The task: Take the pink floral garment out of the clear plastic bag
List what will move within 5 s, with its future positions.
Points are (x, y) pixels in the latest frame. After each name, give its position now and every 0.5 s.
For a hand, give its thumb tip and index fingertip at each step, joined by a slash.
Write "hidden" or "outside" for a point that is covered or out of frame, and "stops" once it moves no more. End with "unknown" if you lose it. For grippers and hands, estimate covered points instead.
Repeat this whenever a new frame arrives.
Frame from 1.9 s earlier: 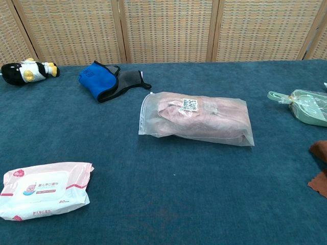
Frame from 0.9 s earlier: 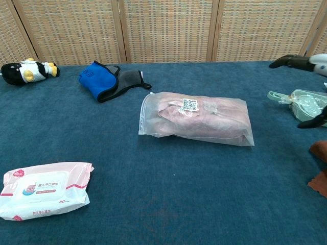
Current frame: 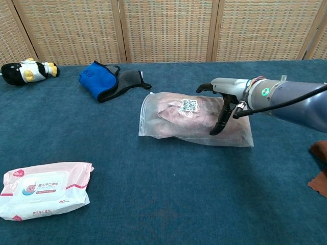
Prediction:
clear plastic bag: (196, 119) (201, 122) (202, 120) (176, 100) (138, 90) (128, 84) (122, 85) (123, 91) (126, 89) (125, 86) (130, 87)
pink floral garment: (200, 118) (204, 121) (204, 118) (179, 99) (142, 89) (131, 82) (125, 84) (127, 89) (130, 88) (128, 85) (134, 86)
left robot hand: outside outside outside outside (8, 65)/(30, 16) (51, 72)/(72, 37) (63, 63)/(86, 38) (68, 66)/(87, 44) (72, 75)/(94, 49) (80, 80)/(107, 57) (88, 85)/(111, 66)
right robot hand: (211, 134)/(197, 92) (216, 139)/(203, 102) (212, 132)/(203, 103) (188, 113)/(182, 83) (152, 106)/(149, 75) (143, 101)/(143, 70) (138, 105)/(137, 72) (139, 107)/(137, 75) (142, 105)/(140, 73) (141, 102)/(140, 71) (145, 101)/(143, 69)

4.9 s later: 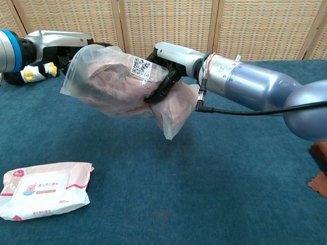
clear plastic bag: (129, 87) (134, 87) (139, 103) (143, 104) (146, 101) (148, 100) (148, 100) (149, 100) stops
pink floral garment: (133, 86) (138, 86) (143, 104) (148, 105) (151, 103) stops
left robot hand: (87, 85)/(111, 64) (94, 86)/(108, 72) (99, 91)/(109, 80) (106, 87)/(115, 78) (111, 81)/(119, 72) (114, 78)/(122, 69) (115, 77)/(123, 69) (116, 77)/(123, 69) (116, 78)/(123, 70) (115, 79)/(123, 71) (115, 80)/(122, 72)
right robot hand: (145, 101)/(143, 69) (148, 101)/(146, 70) (160, 109)/(147, 70) (216, 111)/(190, 63) (254, 126)/(212, 91) (257, 146)/(206, 135) (222, 144)/(180, 141) (200, 143)/(169, 143) (190, 144)/(168, 145) (183, 145)/(172, 147) (182, 146)/(174, 148)

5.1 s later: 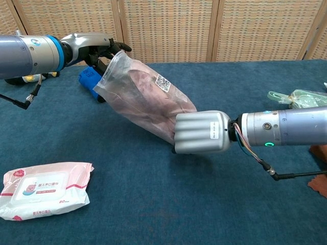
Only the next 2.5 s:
clear plastic bag: (150, 103) (149, 101) (182, 93) (228, 108) (225, 105) (225, 114)
pink floral garment: (153, 104) (151, 101) (125, 84) (57, 96) (54, 104) (55, 114)
left robot hand: (114, 81)/(122, 72) (112, 74)/(119, 63) (76, 50)/(71, 41) outside outside outside
right robot hand: (182, 146)/(175, 149) (190, 141)/(183, 144) (241, 112)/(231, 113) (284, 104)/(274, 104) (287, 100)/(276, 97) outside

